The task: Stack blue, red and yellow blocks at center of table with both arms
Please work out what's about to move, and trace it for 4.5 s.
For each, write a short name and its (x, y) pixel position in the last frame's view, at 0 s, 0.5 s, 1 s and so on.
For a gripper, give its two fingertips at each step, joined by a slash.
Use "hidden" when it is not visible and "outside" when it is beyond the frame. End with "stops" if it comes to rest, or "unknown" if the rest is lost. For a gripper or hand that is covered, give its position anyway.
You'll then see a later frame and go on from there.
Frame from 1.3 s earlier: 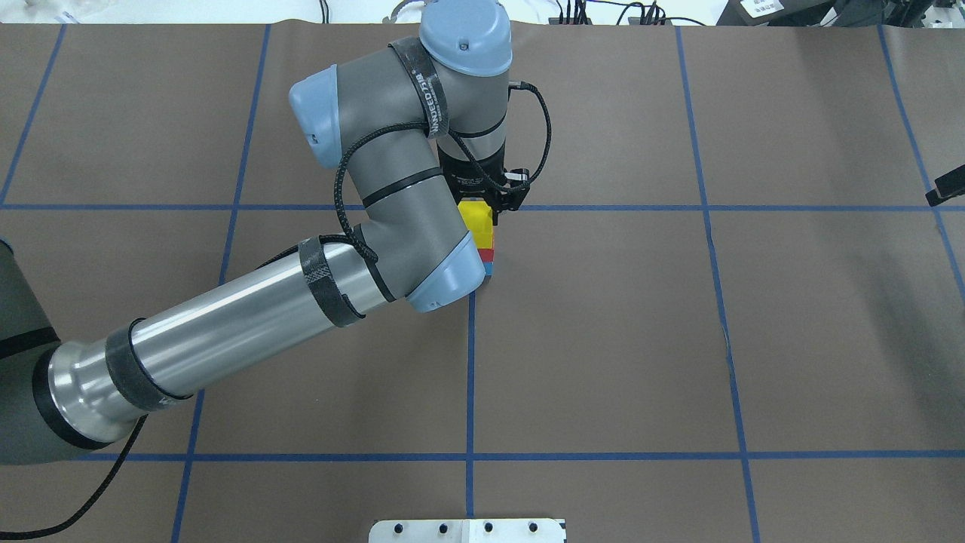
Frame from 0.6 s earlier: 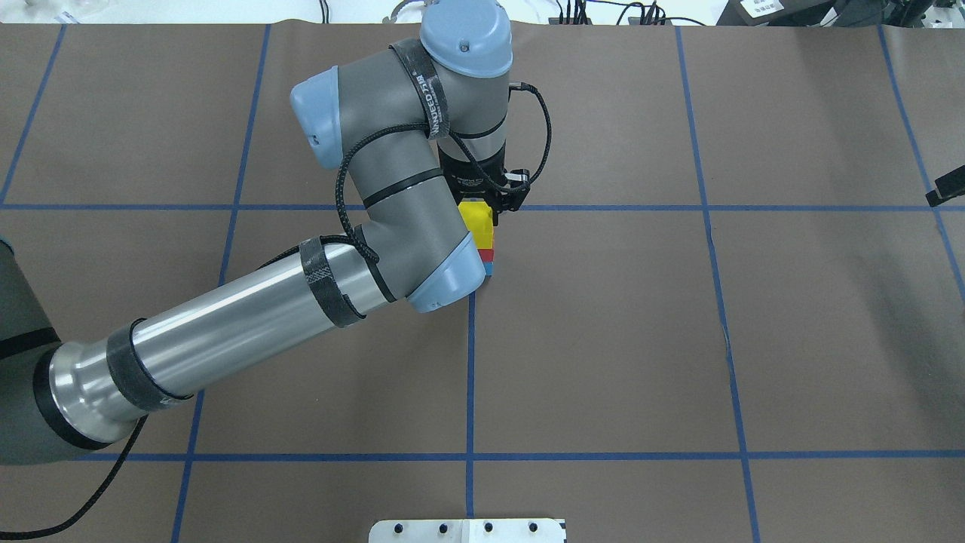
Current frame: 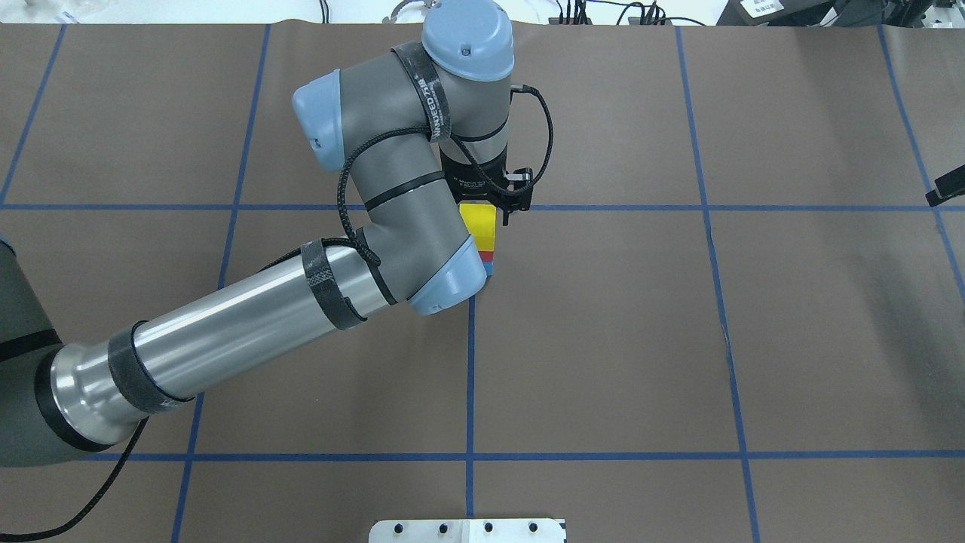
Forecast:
robot's left gripper: (456, 221)/(500, 222) (446, 207)/(509, 207) (312, 207)/(380, 217) (52, 153)/(116, 177) outside outside outside outside outside outside
robot's right gripper: (937, 200)/outside (937, 200)/outside (939, 190)/outside outside outside outside outside outside stops

